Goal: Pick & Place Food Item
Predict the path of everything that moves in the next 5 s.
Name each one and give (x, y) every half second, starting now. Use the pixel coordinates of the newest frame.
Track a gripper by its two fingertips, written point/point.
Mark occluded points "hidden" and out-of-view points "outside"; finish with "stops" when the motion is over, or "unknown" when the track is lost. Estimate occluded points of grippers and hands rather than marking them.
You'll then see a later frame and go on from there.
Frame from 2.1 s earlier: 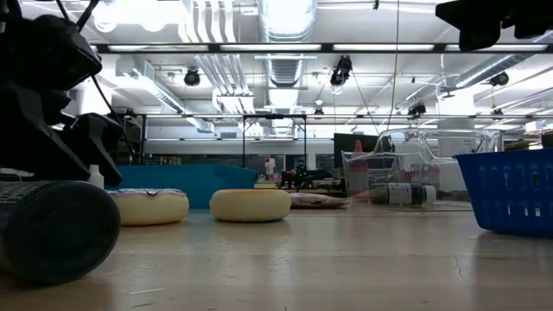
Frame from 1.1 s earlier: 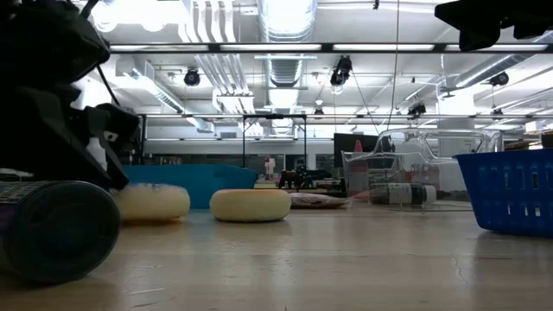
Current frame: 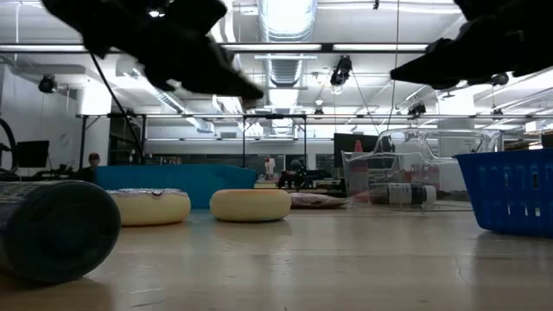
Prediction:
small bottle with white cap: (244, 92) (302, 71) (350, 102) (381, 134) (385, 147) (385, 149) (385, 149) (385, 149) (385, 149) (385, 149) (391, 178)
robot's left gripper: (264, 94)/(262, 94) (313, 72)/(313, 71) (379, 95)/(379, 95) (402, 139)/(403, 139) (396, 151)/(396, 151) stops
robot's right gripper: (400, 72)/(390, 76) (370, 77)/(364, 77) (409, 35)/(401, 39) (414, 40)/(407, 43) (413, 43)/(408, 45) (413, 86)/(409, 88) (390, 110)/(389, 113) (377, 130)/(376, 131) (377, 135)/(377, 135) (380, 137)/(380, 137) (389, 149)/(389, 149)

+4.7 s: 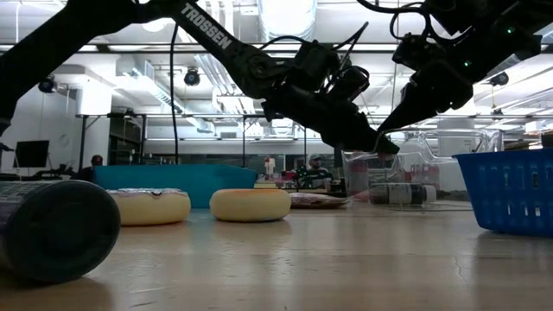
small bottle with white cap: (385, 149) (395, 197) stops
robot's left gripper: (398, 150)/(398, 150) (397, 151)/(398, 151) (395, 135)/(396, 135) (384, 95)/(385, 94) (287, 62)/(283, 58) (202, 93)/(193, 87) (178, 118)/(163, 110) (169, 141)/(154, 133) (163, 147)/(148, 140) (149, 155)/(130, 152) (142, 181)/(122, 183)
robot's right gripper: (380, 138)/(380, 138) (391, 150)/(391, 150) (388, 134)/(388, 134) (391, 93)/(391, 94) (400, 61)/(399, 62) (402, 50)/(394, 58) (411, 34)/(395, 47) (425, 36)/(410, 47) (428, 42)/(412, 53) stops

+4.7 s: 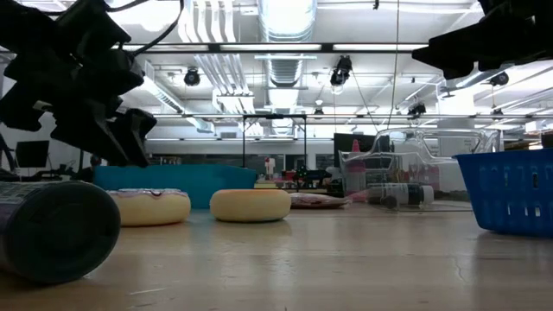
plain golden donut: hidden hidden hidden hidden (170, 168) (216, 122) (234, 101) (236, 98) stops
robot's left gripper: (145, 167)/(125, 166) (143, 184)/(121, 188) (143, 202)/(117, 210) (144, 198)/(136, 202) (166, 172)/(165, 172) (212, 123)/(212, 123) (229, 101)/(228, 101) stops
robot's right gripper: (428, 44)/(412, 54) (428, 47)/(412, 57) (428, 51)/(412, 61) (428, 51)/(412, 61) (425, 69)/(410, 76) (396, 89)/(384, 89) (342, 89)/(332, 82) (291, 101)/(283, 83) (279, 87)/(273, 69) (265, 93)/(260, 74) (255, 99)/(251, 81)

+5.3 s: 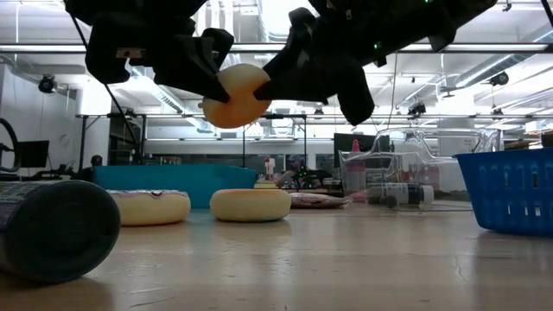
plain golden donut: (238, 96) (239, 96) (239, 95) (239, 94) (240, 99) (271, 100) (321, 98) (371, 96) (447, 95) (507, 87) (543, 89)
robot's left gripper: (230, 98)/(230, 98) (231, 97)/(231, 97) (231, 97)/(231, 97) (231, 95)/(231, 95) (245, 86)/(228, 89) (235, 44)/(216, 43) (206, 57)/(186, 55) (205, 59)/(186, 56) (206, 55)/(188, 52) stops
robot's right gripper: (254, 95)/(252, 84) (254, 92)/(254, 92) (254, 92)/(254, 92) (254, 92)/(254, 92) (255, 94)/(255, 94) (258, 99)/(258, 98) (291, 108)/(291, 107) (383, 86)/(383, 85) (459, 88)/(459, 88) (538, 67)/(538, 67) outside

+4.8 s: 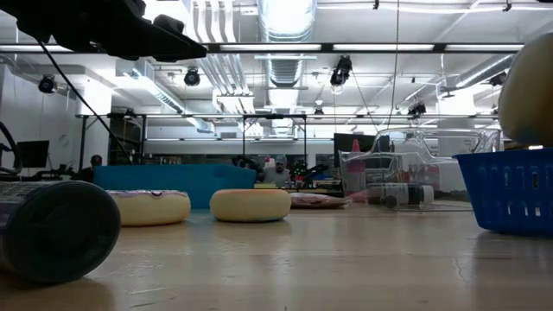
plain golden donut: (543, 89) hidden hidden hidden hidden hidden (493, 175) (493, 180) (495, 189) (496, 197) (497, 200)
blue plastic basket: (514, 193) (512, 192) (511, 192) (506, 191) (502, 191) (498, 191) stops
robot's left gripper: (207, 53)/(189, 50) (208, 55)/(191, 52) (208, 55)/(191, 52) (208, 55)/(191, 52) (208, 55)/(191, 52) (208, 55)/(191, 53) (208, 55)/(191, 53) (208, 56)/(191, 53) (207, 58)/(190, 56) (207, 58)/(190, 56) (206, 75)/(188, 73)
robot's right gripper: outside outside outside outside outside (514, 148)/(513, 148) (483, 157)/(482, 157) (532, 187)/(520, 180) outside/(523, 173) (523, 144)/(486, 132) (384, 136)/(367, 119)

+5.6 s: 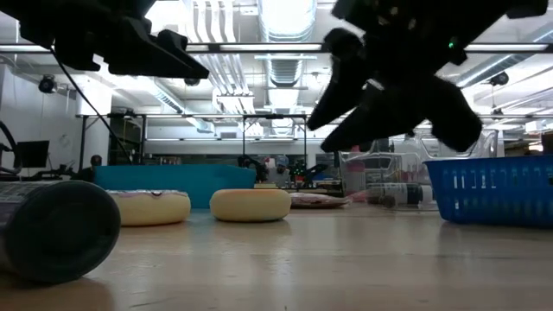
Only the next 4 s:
robot's right gripper: (322, 152)/(310, 132) (298, 190)/(285, 165) (281, 202)/(267, 176) (279, 205)/(264, 179) (277, 204)/(263, 178) (276, 209)/(262, 186) (273, 209)/(260, 188) (268, 204)/(262, 196) (259, 198)/(259, 198)

